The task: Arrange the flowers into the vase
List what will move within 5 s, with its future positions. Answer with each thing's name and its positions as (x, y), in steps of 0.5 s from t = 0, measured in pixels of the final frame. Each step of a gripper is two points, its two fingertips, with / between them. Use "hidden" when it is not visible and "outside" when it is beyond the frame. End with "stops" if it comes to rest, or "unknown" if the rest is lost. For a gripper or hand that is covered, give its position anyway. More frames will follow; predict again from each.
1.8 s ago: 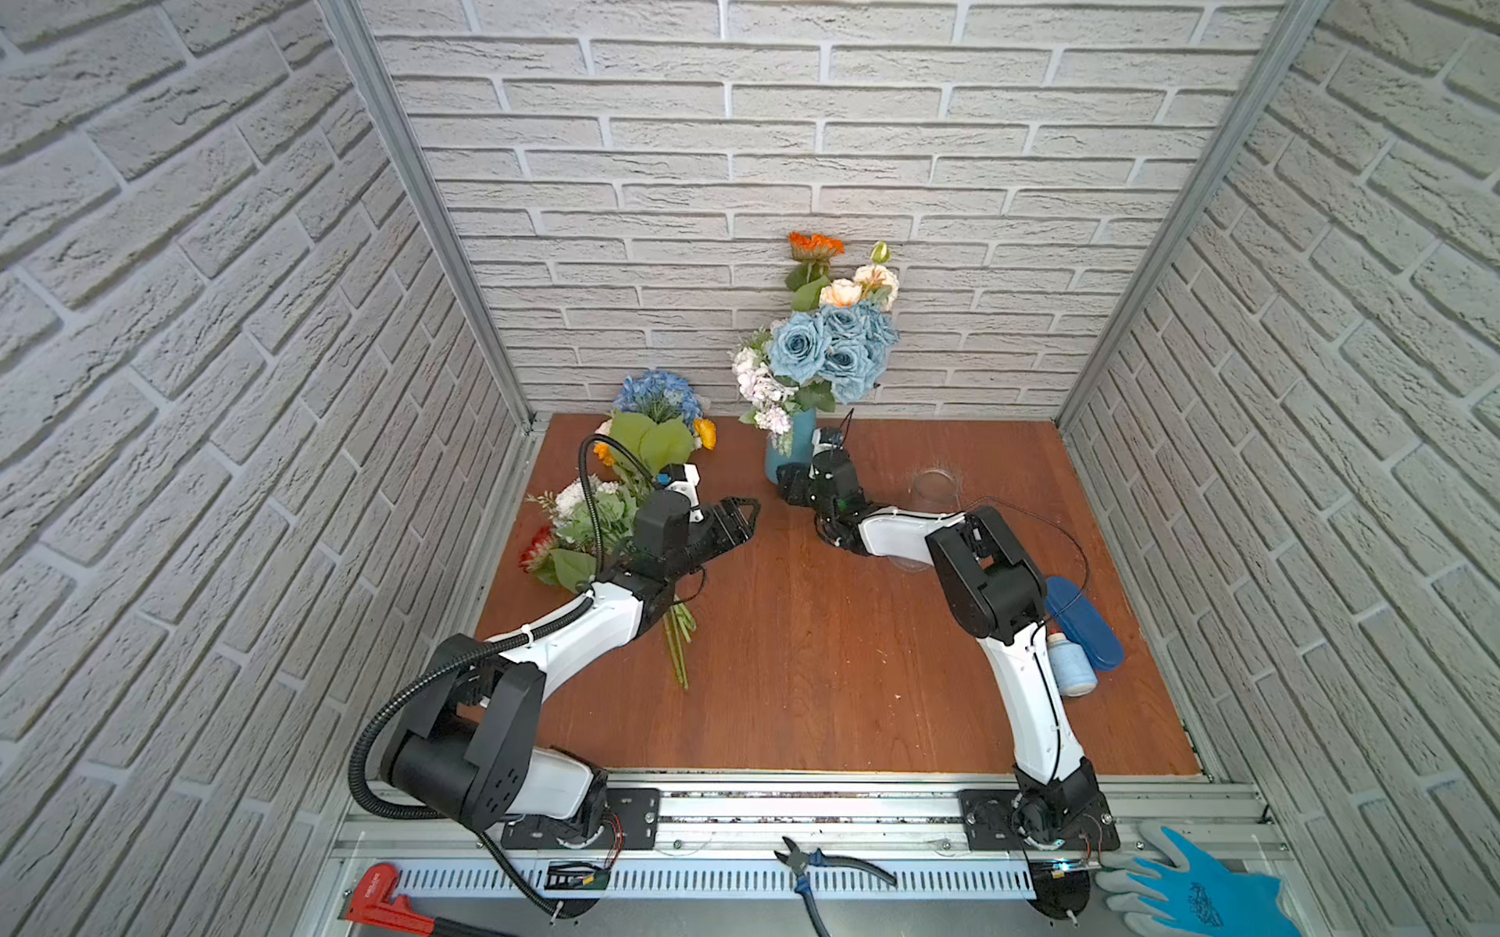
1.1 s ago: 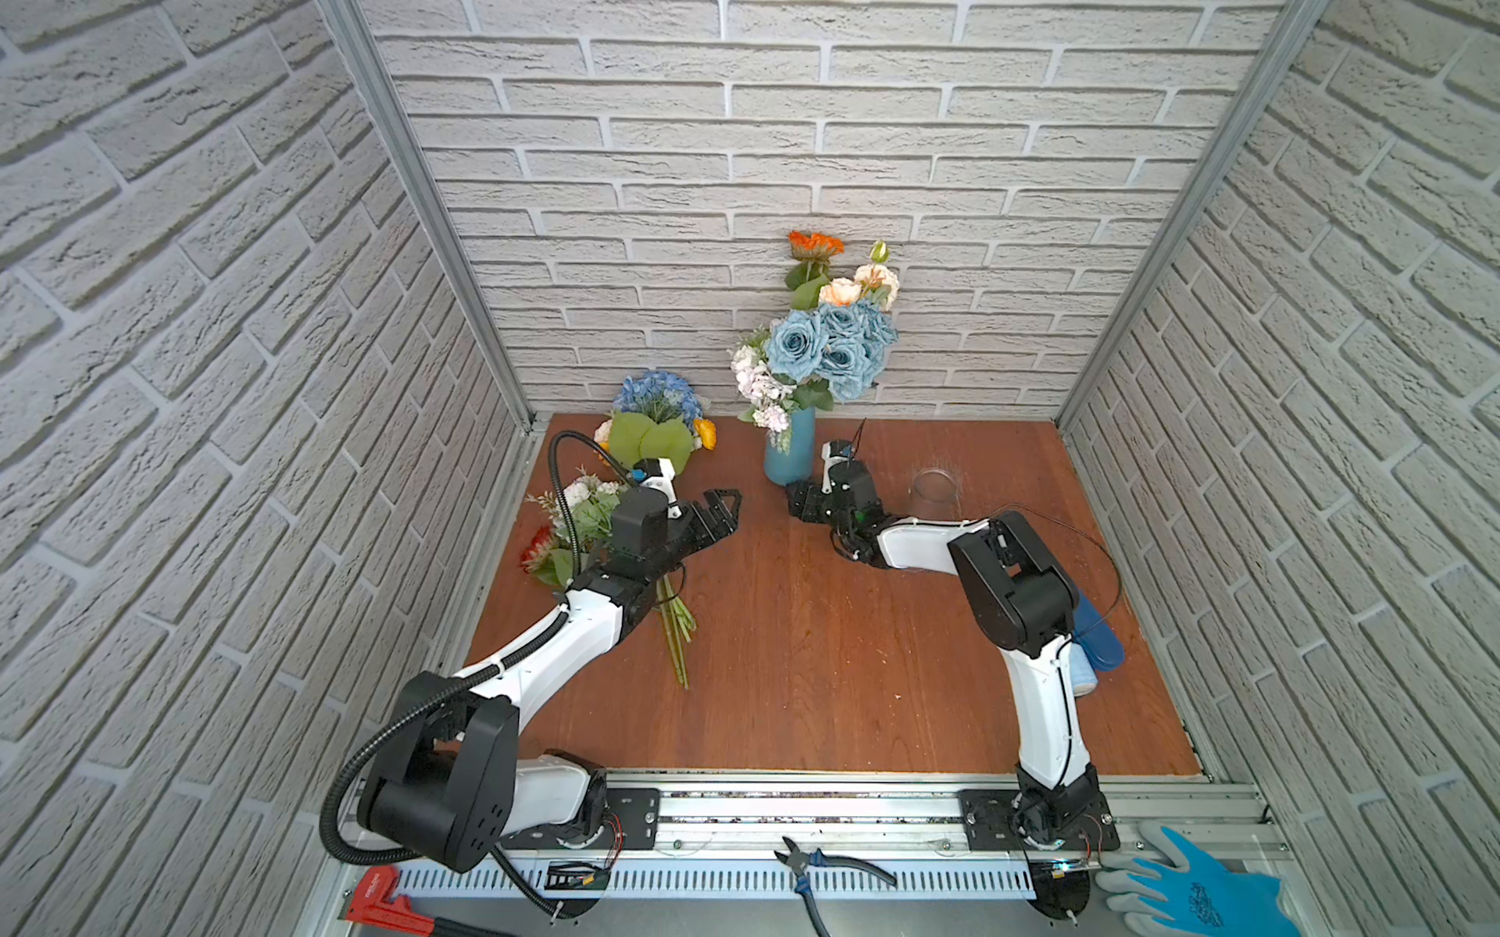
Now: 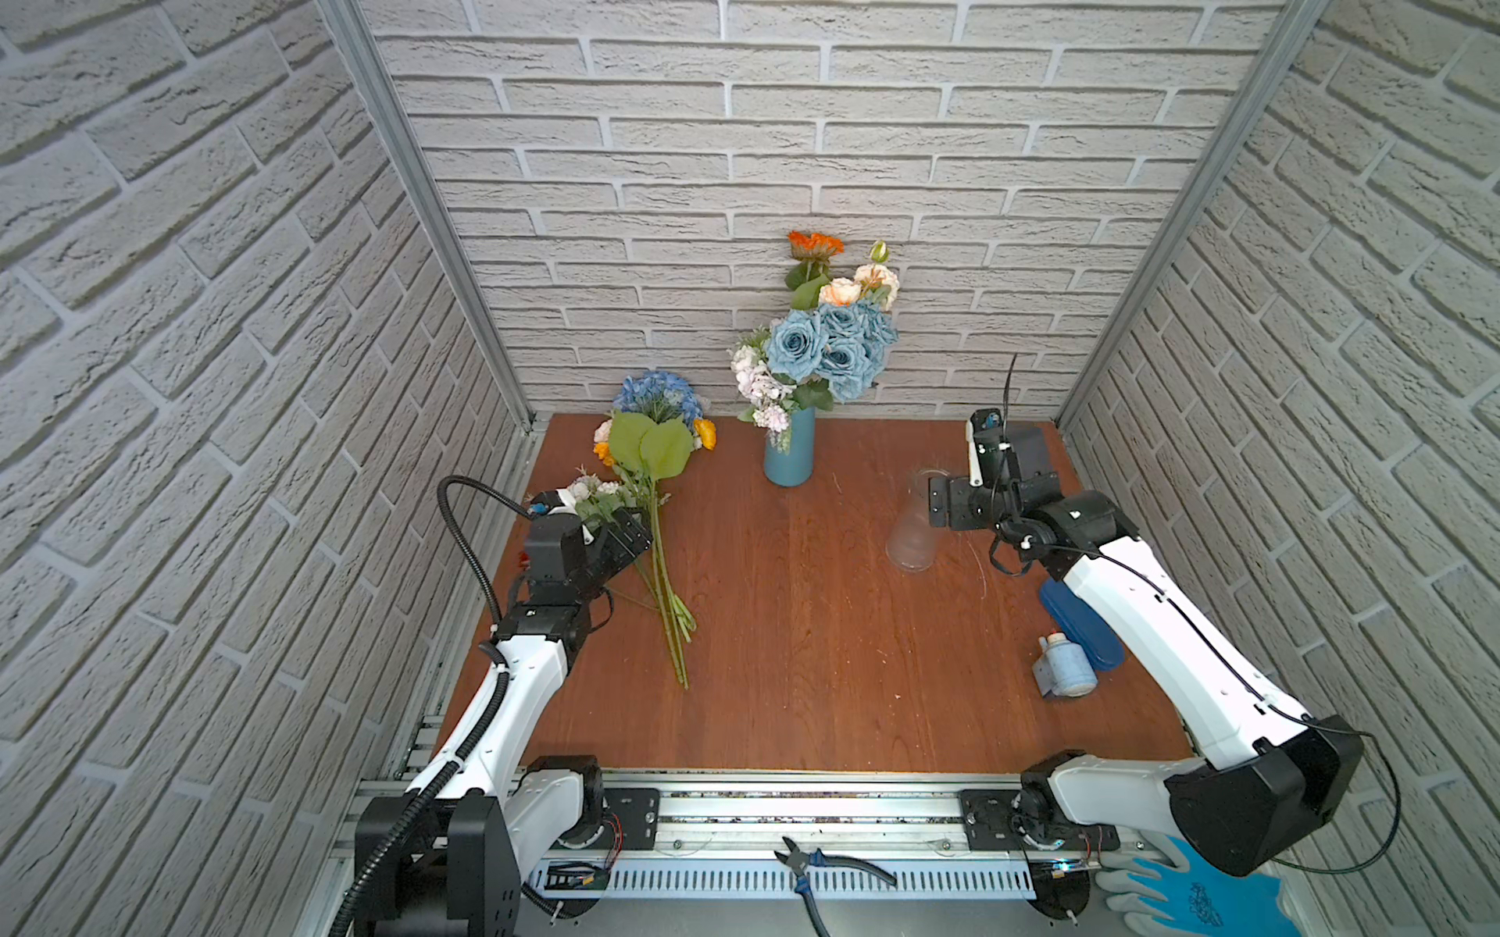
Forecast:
clear glass vase: (921, 520) (921, 520) (920, 522) (904, 528) (857, 546) (818, 562) stops
blue hydrangea stem: (654, 440) (654, 440) (654, 440) (654, 440) (654, 440) (654, 440) (654, 440) (653, 440) (652, 440) (642, 403) (699, 340)
robot's left gripper: (607, 545)/(642, 510) (601, 545)/(637, 511) (598, 548)/(636, 514) (597, 552)/(635, 518) (588, 559)/(628, 524) (598, 569)/(634, 543) (635, 554)/(660, 543) (645, 550)/(660, 545) (654, 557)/(656, 557) (650, 532)/(653, 531) (655, 517)/(658, 517)
robot's right gripper: (933, 489)/(998, 485) (911, 492)/(968, 490) (904, 479)/(949, 479) (900, 483)/(936, 483) (821, 527)/(856, 516) (788, 536)/(836, 516) (824, 502)/(881, 481) (842, 520)/(899, 503) (846, 519)/(905, 503) (850, 524)/(909, 508) (837, 523)/(892, 505)

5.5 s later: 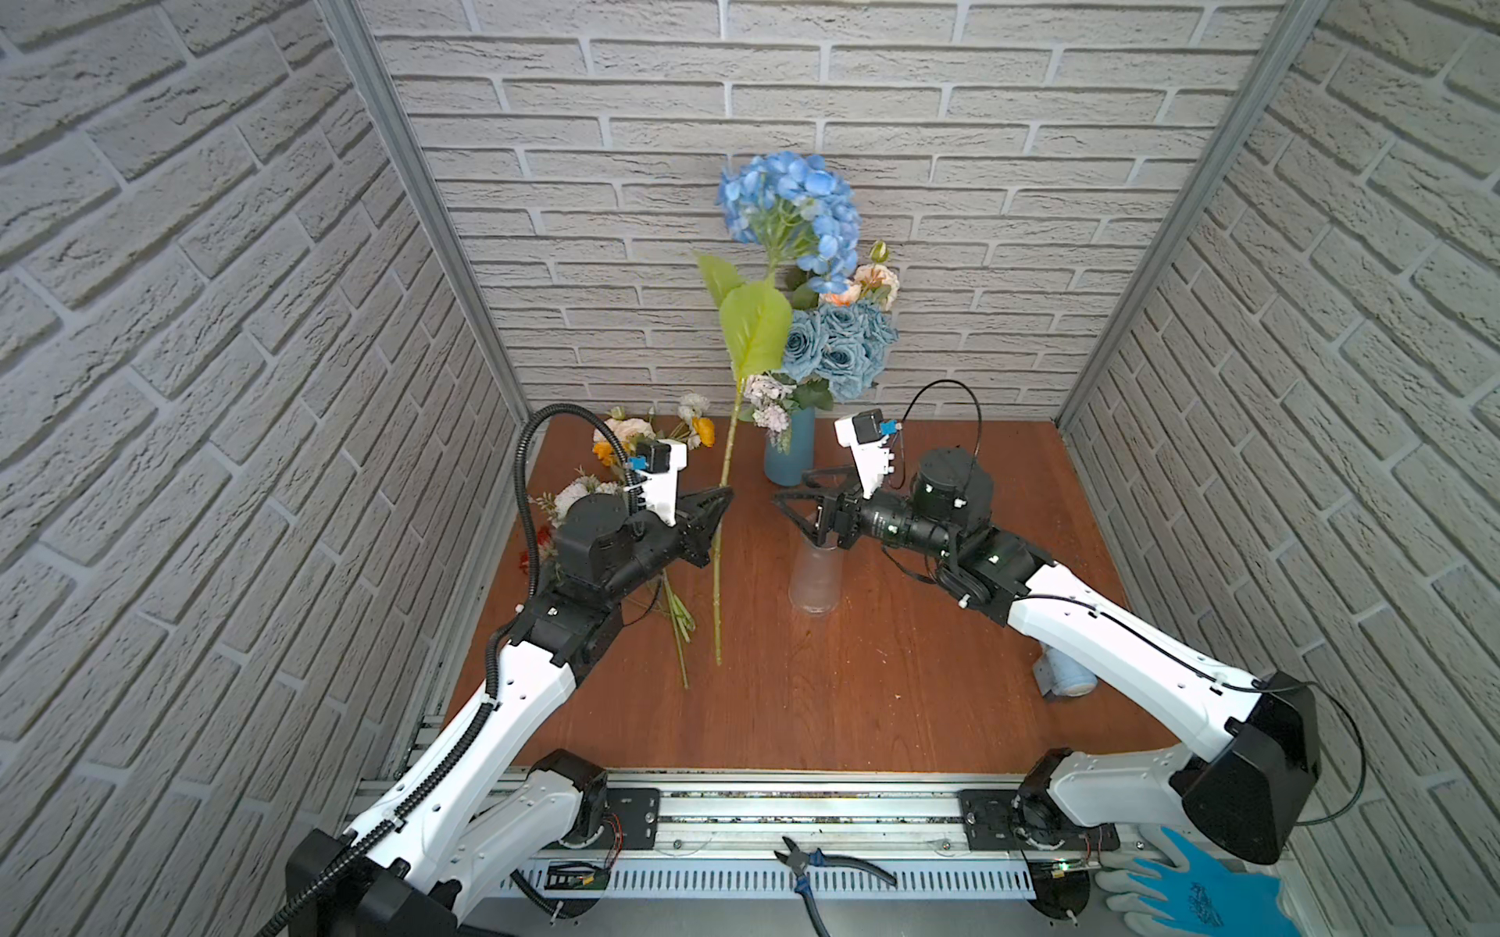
blue hydrangea stem: (773, 272) (881, 286) (891, 279) (907, 279) (995, 197) (949, 192) (932, 187) (962, 162) (951, 176) (875, 282) (890, 320)
robot's left gripper: (726, 490)/(729, 491) (782, 507)/(784, 508) (792, 510)/(793, 511) (753, 484)/(800, 507) (676, 506)/(725, 495) (672, 513)/(720, 500) (669, 517)/(717, 503) (669, 518)/(717, 505) (669, 519)/(716, 505) (663, 523)/(711, 508) (651, 531)/(701, 514)
robot's right gripper: (775, 499)/(801, 480) (771, 483)/(786, 469) (775, 470)/(777, 469) (793, 475)/(795, 473) (863, 413)/(866, 412) (833, 402)/(836, 400) (838, 388)/(841, 386) (844, 372)/(848, 370) (844, 362)/(848, 360) (834, 447)/(837, 446) (836, 478)/(850, 474)

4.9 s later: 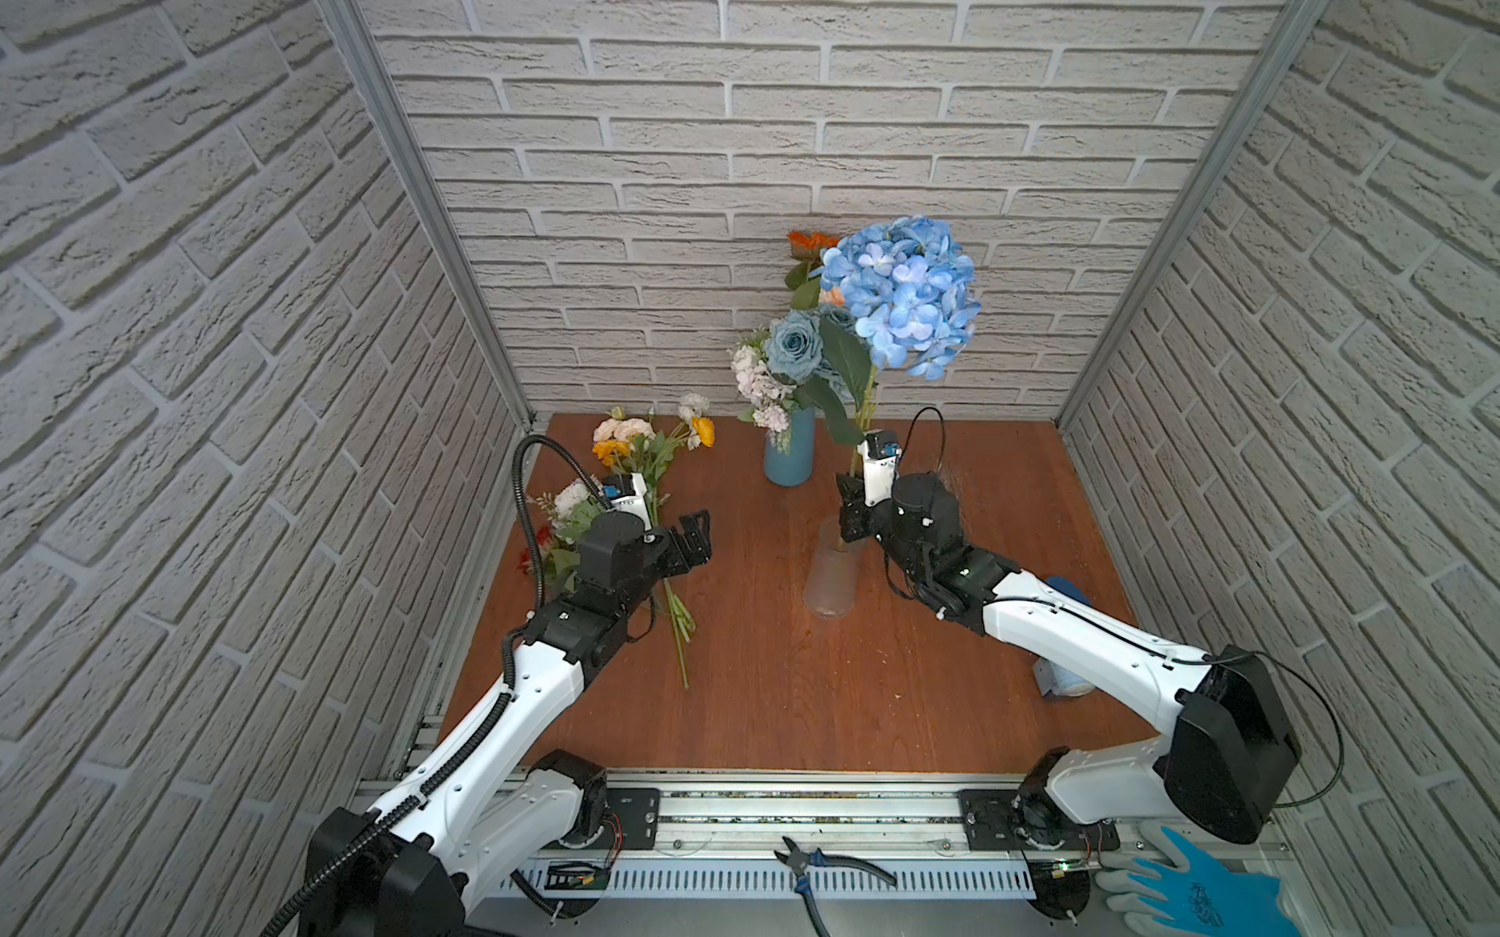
blue hydrangea stem: (888, 321) (895, 314) (875, 301) stops
cream rose stem: (637, 480) (637, 480) (637, 480) (637, 480) (637, 480) (637, 480) (637, 480) (637, 480) (642, 478) (682, 412) (722, 347)
robot's left gripper: (656, 529)/(706, 513) (623, 538)/(674, 515) (592, 564)/(639, 532) (593, 565)/(638, 533) (596, 565)/(628, 540) (641, 560)/(660, 547) (663, 570)/(679, 560) (672, 572)/(672, 572) (670, 571)/(671, 571) (670, 541)/(670, 540) (708, 512)/(708, 512)
robot's right gripper: (839, 475)/(846, 473) (827, 488)/(861, 480) (847, 501)/(898, 489) (860, 499)/(917, 484) (856, 503)/(913, 484) (852, 505)/(908, 486) (852, 510)/(908, 491) (856, 513)/(912, 494) (856, 513)/(912, 496) (855, 515)/(911, 497) (829, 521)/(874, 499)

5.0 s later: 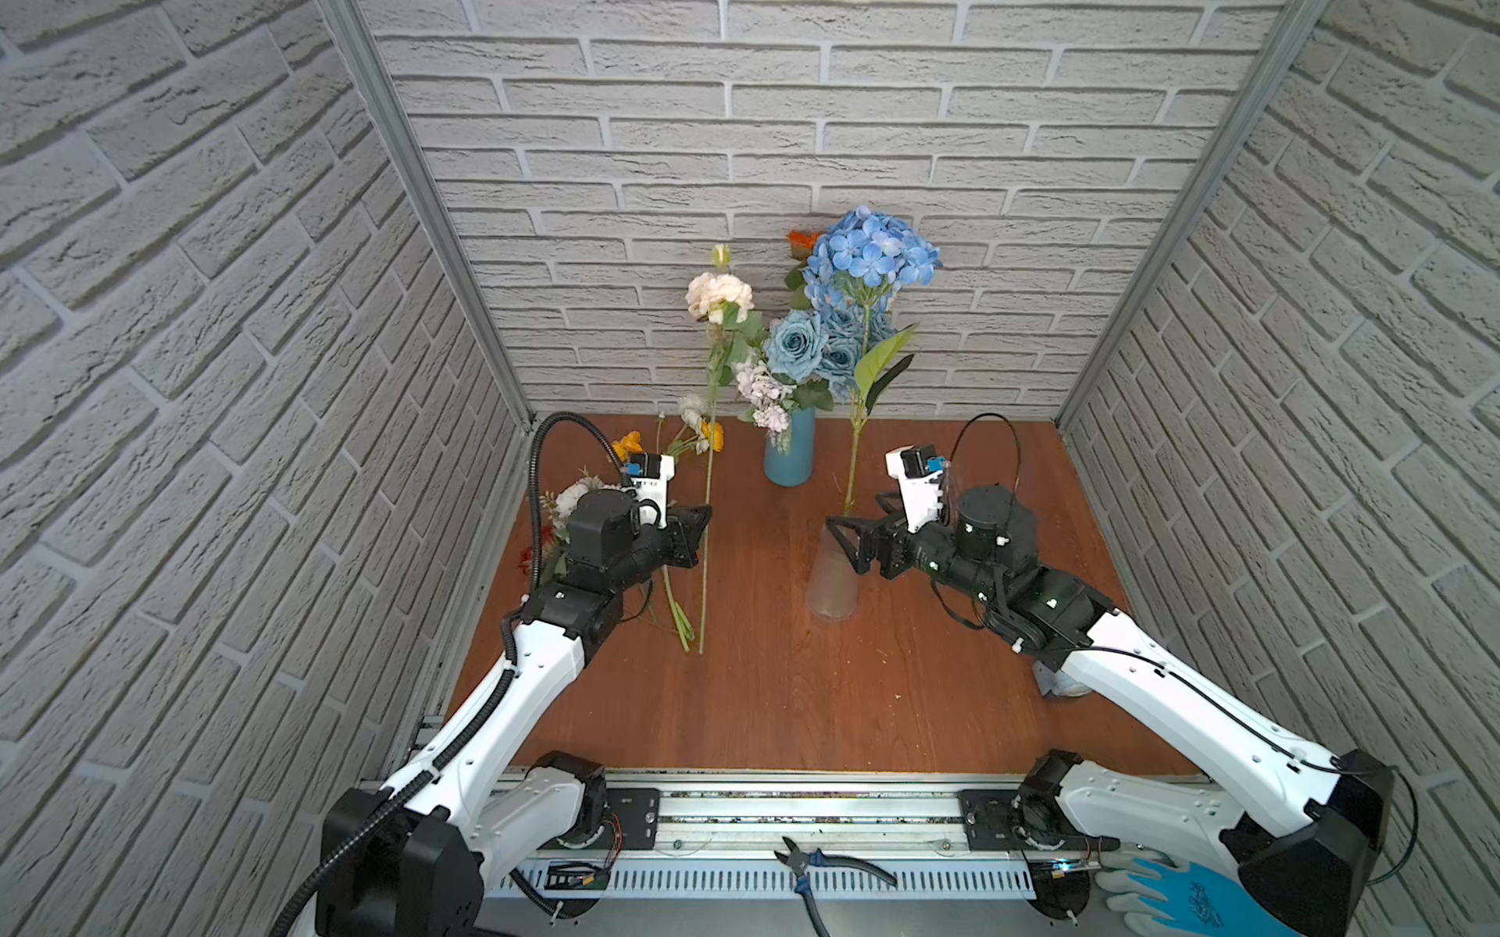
blue hydrangea stem: (872, 297) (872, 297) (902, 305) (894, 302) (888, 300) (886, 300) (888, 300) (888, 300) (878, 297) stops
cream rose stem: (722, 347) (806, 290) (865, 283) (859, 260) (901, 217) (951, 197) (874, 261) (828, 346) (811, 344) stops
robot's left gripper: (708, 512)/(708, 512) (758, 506)/(759, 506) (784, 521)/(785, 522) (743, 496)/(792, 526) (662, 503)/(714, 497) (650, 533)/(697, 510) (646, 536)/(692, 513) (642, 539)/(688, 516) (639, 543)/(685, 519) (580, 561)/(626, 526) (593, 569)/(626, 543)
robot's right gripper: (829, 521)/(874, 499) (785, 493)/(811, 473) (787, 461)/(795, 455) (780, 448)/(781, 448) (839, 437)/(841, 436) (876, 408)/(878, 406) (851, 434)/(853, 433) (831, 491)/(835, 489) (825, 505)/(843, 495) (838, 505)/(893, 478) (847, 507)/(904, 483)

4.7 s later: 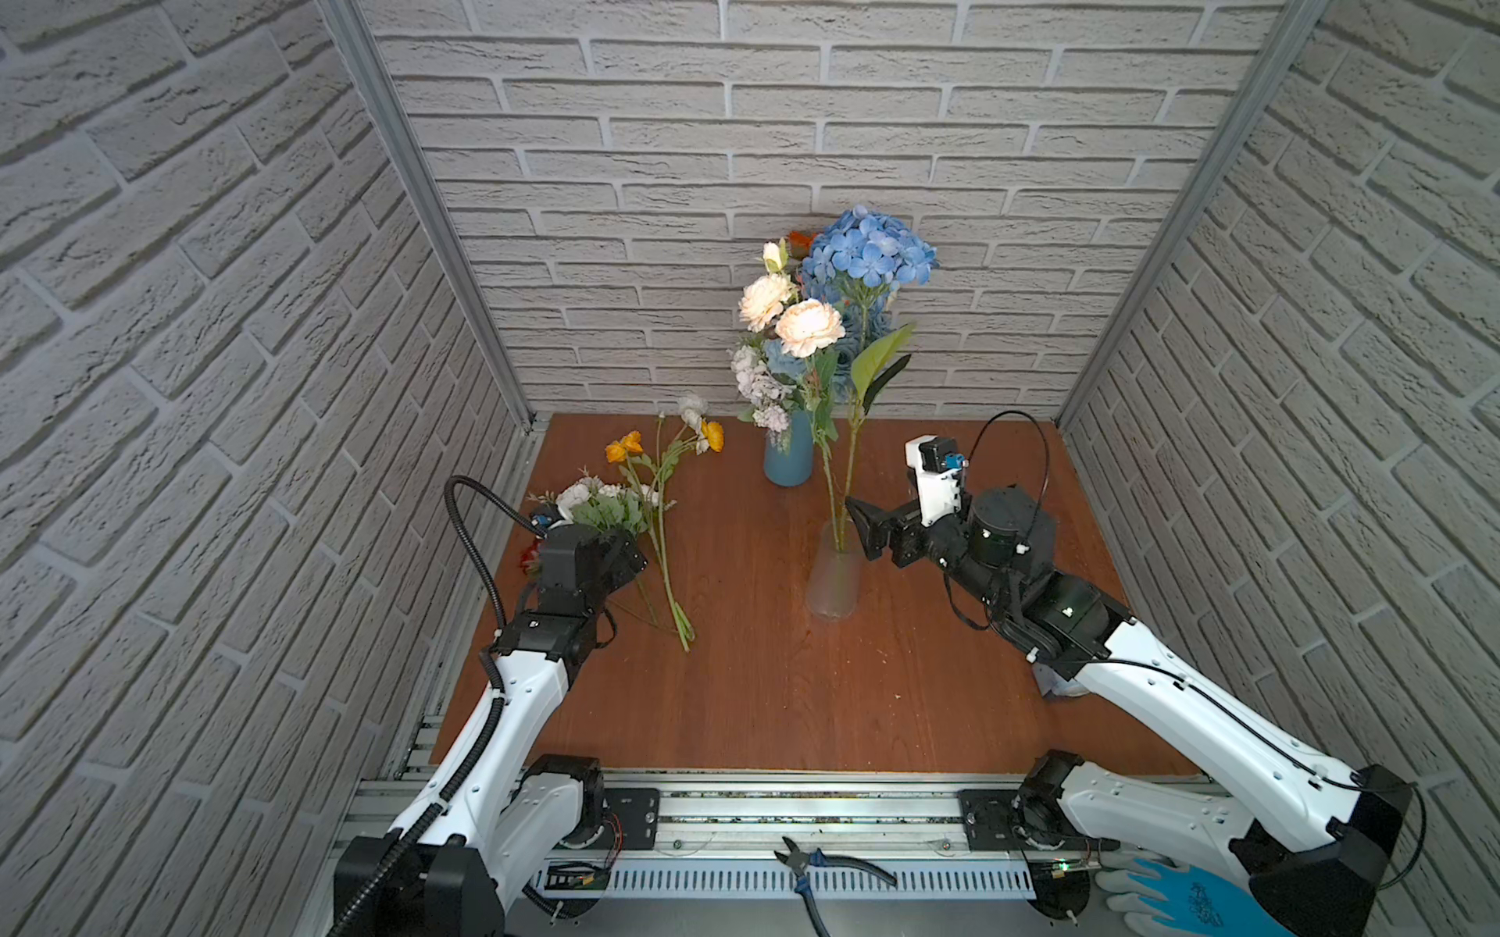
orange poppy stem: (663, 478) (663, 478) (663, 478) (662, 478) (661, 478) (661, 478) (665, 475) (672, 470) (686, 468) (690, 451) (689, 424)
robot's left gripper: (586, 565)/(627, 533) (599, 576)/(630, 552) (641, 563)/(662, 551) (656, 548)/(664, 543) (644, 544)/(663, 534) (643, 532)/(649, 528) (647, 532)/(652, 530) (653, 528)/(655, 527) (674, 532)/(676, 531) (694, 532)/(695, 532) (687, 500)/(689, 500)
robot's right gripper: (846, 500)/(903, 476) (846, 512)/(902, 489) (836, 522)/(889, 498) (836, 522)/(889, 499) (837, 525)/(891, 503) (838, 527)/(891, 504) (839, 529)/(892, 506) (845, 526)/(899, 503) (838, 530)/(891, 507) (818, 538)/(864, 512) (769, 555)/(800, 526)

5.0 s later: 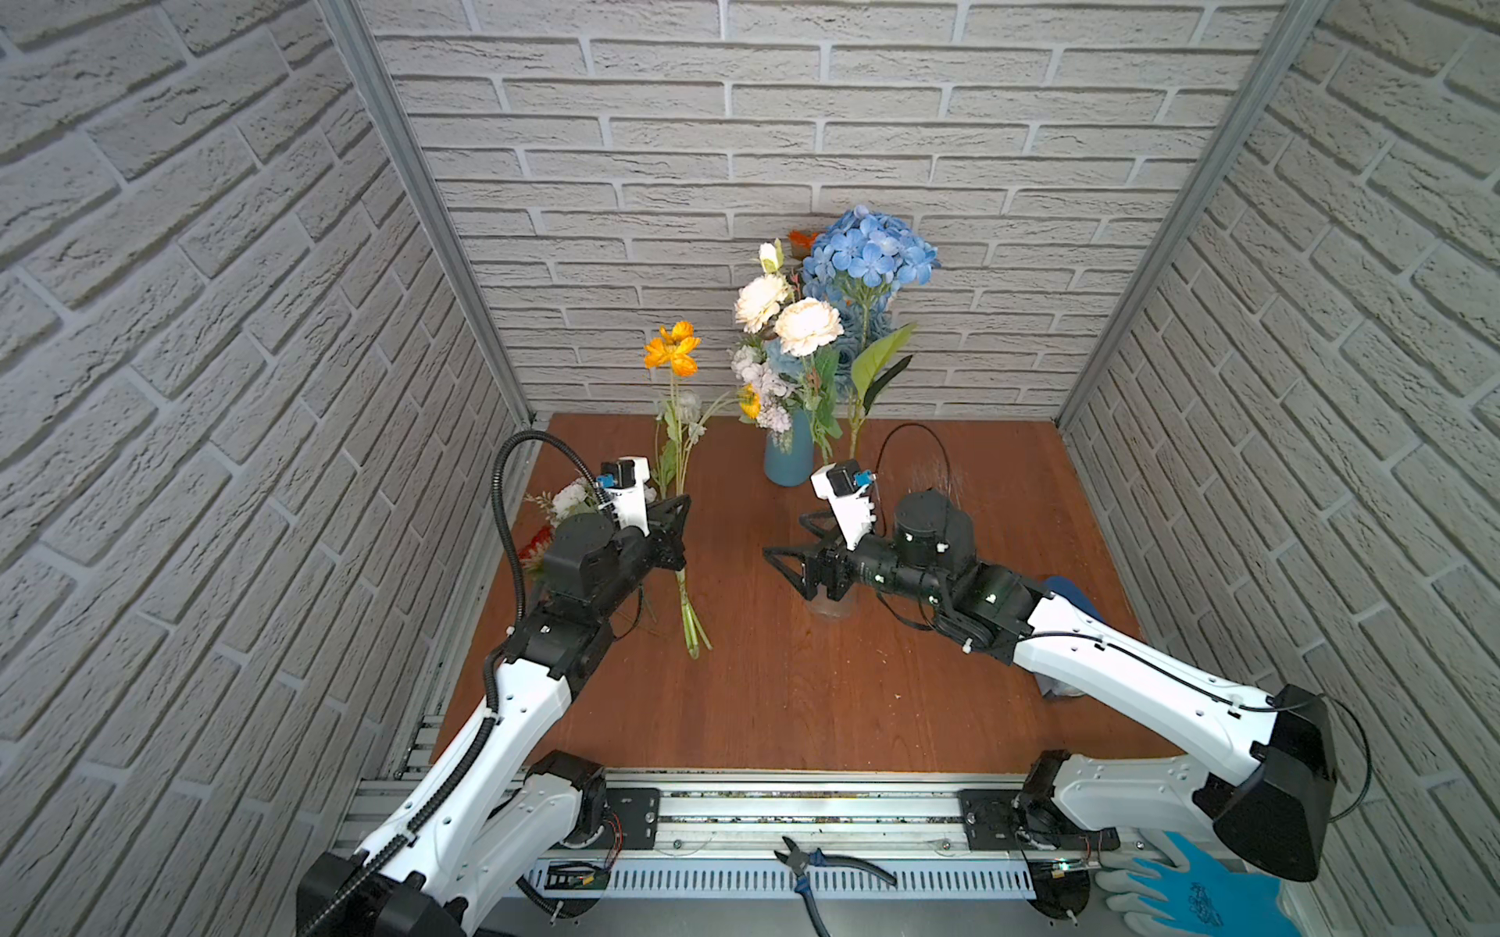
cream rose stem: (799, 342) (807, 351) (838, 372) (863, 379) (858, 383) (895, 393) (903, 388) (883, 364) (872, 351) stops
orange poppy stem: (689, 422) (694, 396) (716, 381) (736, 374) (706, 362) (715, 349) (737, 350) (759, 357) (759, 360) (752, 369) (750, 373)
robot's left gripper: (687, 499)/(689, 499) (680, 490)/(682, 490) (724, 490)/(725, 491) (722, 488)/(733, 494) (620, 502)/(677, 496) (599, 518)/(653, 495) (626, 516)/(678, 498) (651, 509)/(702, 500) (671, 481)/(716, 486) (700, 459)/(738, 474) (731, 462)/(754, 471)
robot's right gripper: (766, 553)/(798, 524) (730, 523)/(756, 492) (704, 542)/(726, 509) (696, 531)/(697, 529) (689, 511)/(690, 509) (690, 492)/(692, 489) (708, 509)/(709, 506) (718, 496)/(719, 495) (717, 505)/(718, 503) (724, 526)/(724, 525) (723, 527)/(724, 525)

